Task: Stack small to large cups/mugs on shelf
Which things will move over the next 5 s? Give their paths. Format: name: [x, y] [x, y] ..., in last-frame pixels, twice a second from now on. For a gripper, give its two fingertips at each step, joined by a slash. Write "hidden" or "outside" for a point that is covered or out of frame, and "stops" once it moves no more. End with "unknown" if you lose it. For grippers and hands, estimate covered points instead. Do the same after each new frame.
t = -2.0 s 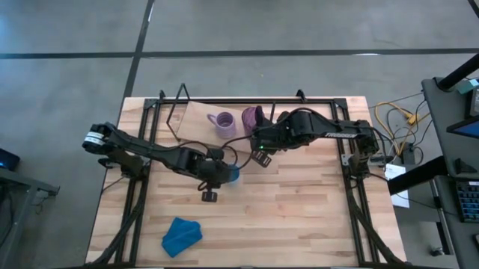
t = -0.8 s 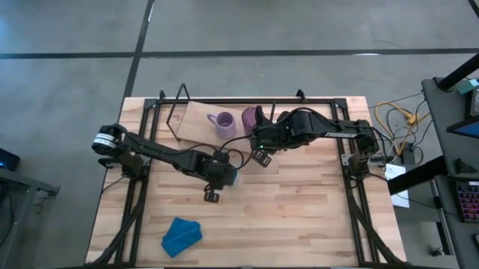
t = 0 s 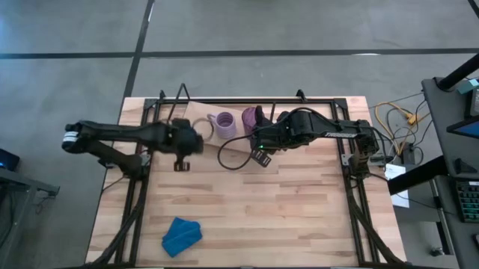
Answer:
robot's left gripper: [191, 147]/[191, 147] [194, 127]/[194, 127] [197, 124]/[197, 124] [200, 123]/[200, 123] [200, 124]/[200, 124] [200, 124]/[200, 124] [200, 123]/[200, 125] [198, 120]/[199, 122] [193, 129]/[193, 130] [174, 115]/[174, 118] [192, 97]/[192, 100]
robot's right gripper: [264, 141]/[266, 138] [264, 141]/[266, 139] [264, 142]/[266, 139] [264, 142]/[266, 139] [265, 142]/[267, 140] [265, 142]/[267, 140] [265, 142]/[267, 140] [265, 143]/[267, 140] [268, 150]/[270, 147] [294, 136]/[296, 133] [277, 128]/[278, 124]

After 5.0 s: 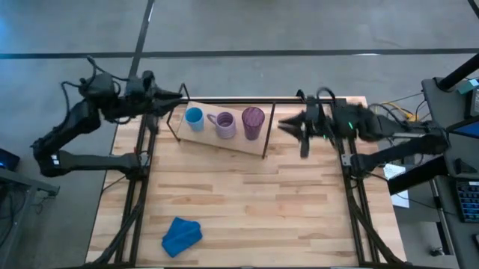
robot's left gripper: [192, 97]/[192, 100] [189, 100]/[190, 101] [184, 110]/[185, 112] [182, 128]/[182, 129] [187, 137]/[187, 138] stops
robot's right gripper: [277, 128]/[278, 124] [293, 107]/[292, 104] [288, 115]/[288, 113] [291, 131]/[291, 129] [297, 142]/[297, 141] [298, 148]/[298, 146] [298, 154]/[297, 152] [304, 156]/[303, 154] [313, 152]/[313, 150] [306, 161]/[305, 159] [305, 164]/[304, 161]

